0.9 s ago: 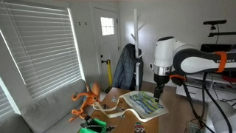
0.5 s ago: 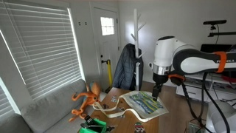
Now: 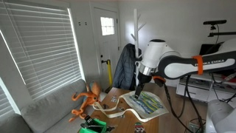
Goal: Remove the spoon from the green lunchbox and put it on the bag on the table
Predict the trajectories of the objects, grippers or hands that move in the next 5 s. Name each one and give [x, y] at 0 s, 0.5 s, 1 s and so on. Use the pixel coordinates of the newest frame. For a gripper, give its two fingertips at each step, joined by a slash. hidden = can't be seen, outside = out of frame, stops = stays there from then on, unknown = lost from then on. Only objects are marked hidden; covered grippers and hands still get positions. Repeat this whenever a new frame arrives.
metal spoon: [91, 126] [91, 126] [91, 126] [91, 126] [91, 126] [91, 126] [91, 126] [91, 126] [90, 125] [94, 117] [115, 100]
gripper: [140, 90]/[137, 97] [123, 105]/[122, 116] [120, 106]/[120, 117] [108, 112]/[108, 125] [102, 113]/[101, 126] [101, 120]/[99, 127] [98, 122]/[97, 127] [97, 125]/[96, 129] [94, 127]/[94, 128] [91, 115]/[91, 116] [114, 90]/[113, 91]

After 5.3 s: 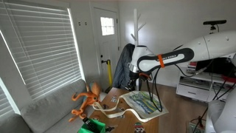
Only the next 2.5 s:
metal spoon: [129, 88] [133, 90] [147, 86] [144, 91] [141, 95] [140, 96]
gripper: [131, 90]/[130, 91] [135, 92]/[134, 92] [149, 88]/[149, 88] [148, 92]/[147, 93] [145, 96]/[144, 96] [145, 98]/[144, 99]

